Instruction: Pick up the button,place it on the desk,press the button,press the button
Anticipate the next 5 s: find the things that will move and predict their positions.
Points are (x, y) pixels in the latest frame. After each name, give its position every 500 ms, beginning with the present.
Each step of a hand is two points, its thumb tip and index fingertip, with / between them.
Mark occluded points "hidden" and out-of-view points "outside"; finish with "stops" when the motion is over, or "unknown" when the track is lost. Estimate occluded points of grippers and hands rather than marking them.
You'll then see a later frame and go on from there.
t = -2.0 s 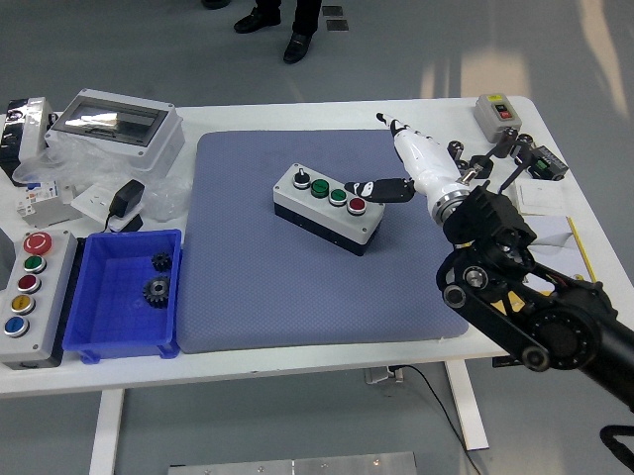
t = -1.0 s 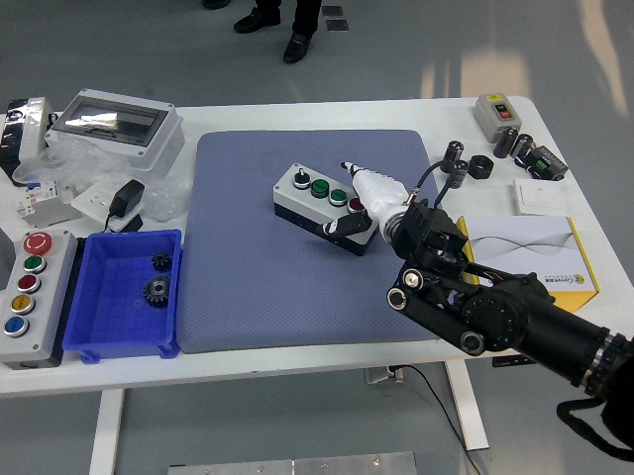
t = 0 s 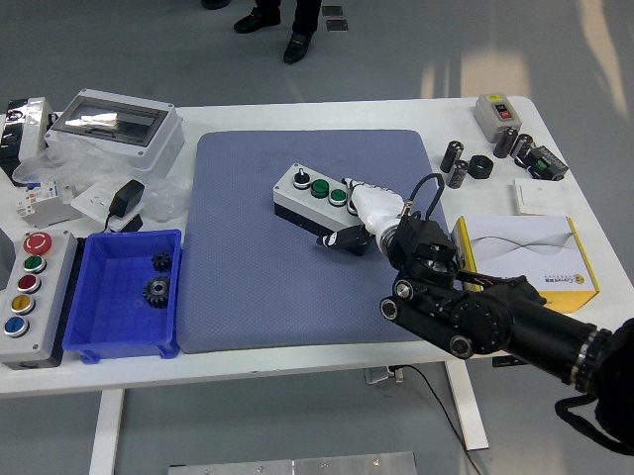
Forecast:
grey four-button control box: (328, 209) (330, 211) (332, 210) (327, 206) (311, 199) (317, 251) (321, 263) (326, 267) (330, 268) (331, 267) (331, 260)
white and black robot hand: (318, 241)/(343, 181) (327, 245)/(347, 183) (334, 245)/(351, 180) (331, 243)/(346, 181) (328, 236)/(330, 169) (339, 282)/(321, 216) (343, 289)/(328, 228) (345, 294)/(335, 233) (350, 293)/(339, 232) (355, 285)/(339, 227) (359, 275)/(344, 218)

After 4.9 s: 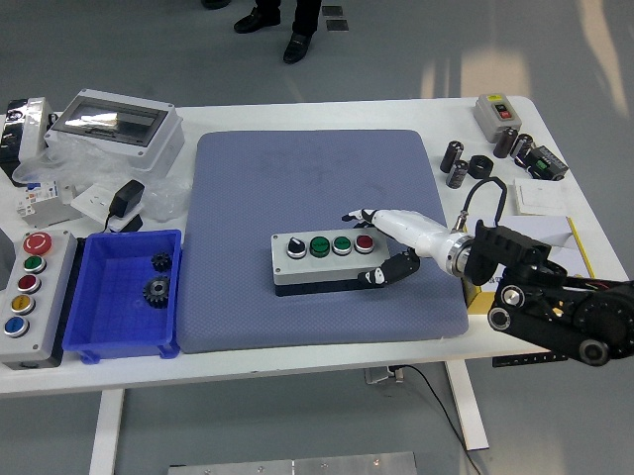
grey four-button control box: (331, 261) (332, 256) (332, 253) (334, 252) (336, 251) (337, 250) (340, 250) stops
white and black robot hand: (359, 277)/(343, 219) (362, 267)/(347, 214) (365, 263)/(350, 212) (368, 262)/(353, 211) (369, 259)/(354, 207) (370, 257)/(355, 205) (371, 252)/(356, 201) (375, 229)/(363, 176) (397, 216)/(386, 164) (393, 221)/(377, 204) (392, 225)/(375, 222)

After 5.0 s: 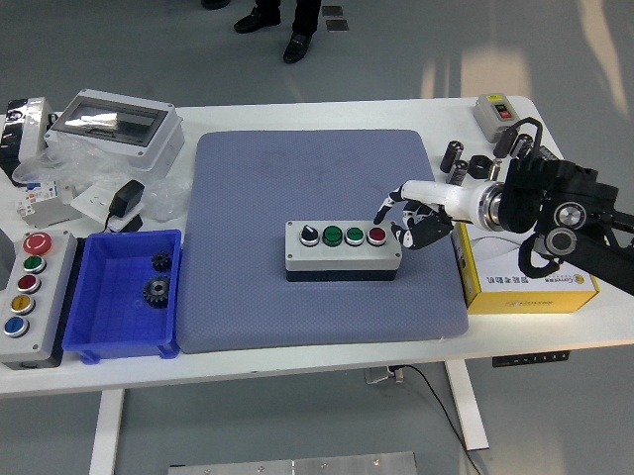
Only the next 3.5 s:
white and black robot hand: (392, 225)/(375, 222) (392, 238)/(377, 233) (386, 227)/(369, 220) (392, 185)/(376, 169) (448, 182)/(438, 147) (507, 187)/(487, 149) (549, 145)/(500, 142) (564, 135)/(509, 132)

